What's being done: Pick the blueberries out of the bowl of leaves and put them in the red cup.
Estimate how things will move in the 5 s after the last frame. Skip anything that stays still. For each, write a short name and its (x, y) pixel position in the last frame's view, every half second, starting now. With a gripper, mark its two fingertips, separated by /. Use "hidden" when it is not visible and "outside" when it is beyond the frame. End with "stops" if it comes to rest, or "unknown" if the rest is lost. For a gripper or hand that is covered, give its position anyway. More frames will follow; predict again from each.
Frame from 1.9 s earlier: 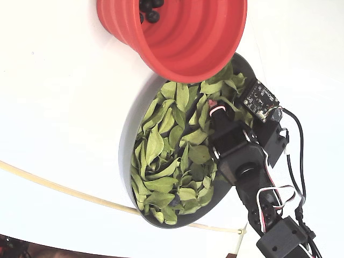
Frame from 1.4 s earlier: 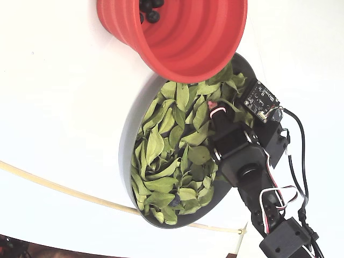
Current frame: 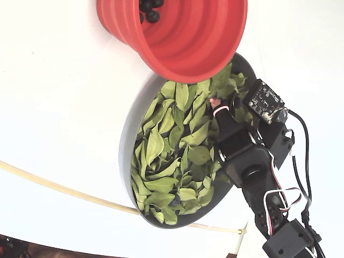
gripper: (224, 113)/(221, 108) (220, 113)/(217, 108) (217, 115)/(214, 110) (211, 118)/(210, 115) (210, 119)/(209, 117) (215, 118)/(214, 116) (217, 117)/(216, 115) (221, 116)/(220, 114) (232, 113)/(231, 111) (238, 110)/(237, 108) (245, 104)/(244, 102)

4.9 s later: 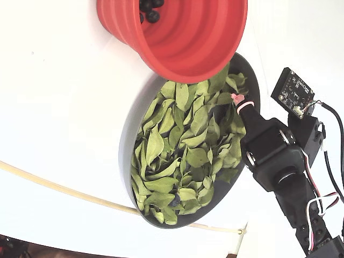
gripper: (245, 105)/(244, 103) (238, 100)/(237, 98) (248, 92)/(247, 90) (256, 86)/(254, 83) (257, 79)/(256, 77) (257, 67)/(255, 65) (246, 51)/(244, 49) (253, 27)/(251, 25) (253, 23)/(245, 15) (252, 44)/(244, 36) (270, 64)/(264, 57)

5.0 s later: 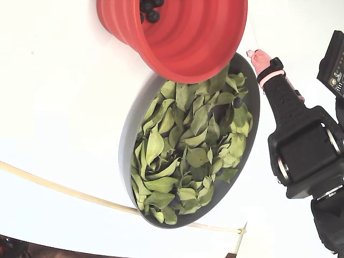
gripper: (270, 64)/(264, 57) (270, 88)/(265, 83) (275, 103)/(270, 98) (254, 113)/(249, 108) (239, 109)/(234, 105) (237, 99)/(232, 94) (237, 92)/(232, 87) (229, 87)/(224, 83) (226, 80)/(220, 75) (224, 75)/(219, 69) (224, 70)/(218, 64)

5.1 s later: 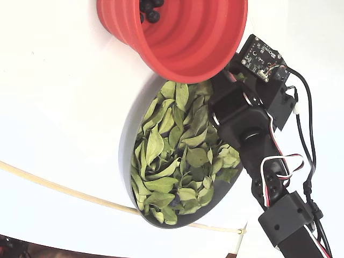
gripper: (223, 70)/(217, 63) (220, 69)/(214, 63) (218, 68)/(212, 62) (217, 67)/(213, 64) (212, 71)/(210, 69) (212, 74)/(211, 72) (220, 75)/(218, 74) (228, 74)/(226, 72) (242, 77)/(240, 75) (253, 72)/(251, 70) (258, 66)/(256, 64)

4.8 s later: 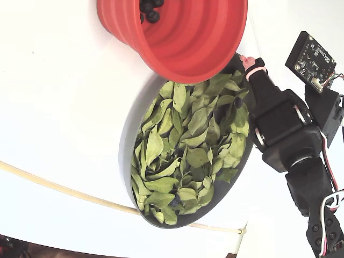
gripper: (257, 67)/(255, 65) (265, 62)/(264, 60) (279, 52)/(278, 50) (271, 34)/(270, 31) (247, 29)/(245, 26) (242, 27)/(235, 18) (254, 47)/(247, 38) (262, 76)/(257, 68) (264, 95)/(260, 88) (273, 117)/(270, 110) (287, 124)/(285, 117)

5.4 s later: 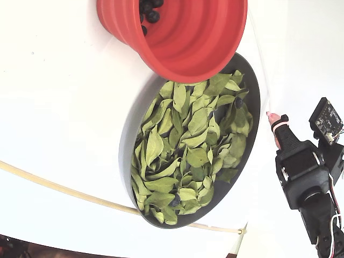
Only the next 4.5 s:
gripper: (276, 128)/(274, 121) (267, 128)/(265, 121) (255, 126)/(253, 119) (252, 123)/(250, 115) (248, 117)/(246, 108) (244, 113)/(241, 103) (241, 109)/(239, 100) (236, 108)/(234, 99) (236, 108)/(235, 102) (236, 108)/(235, 103)

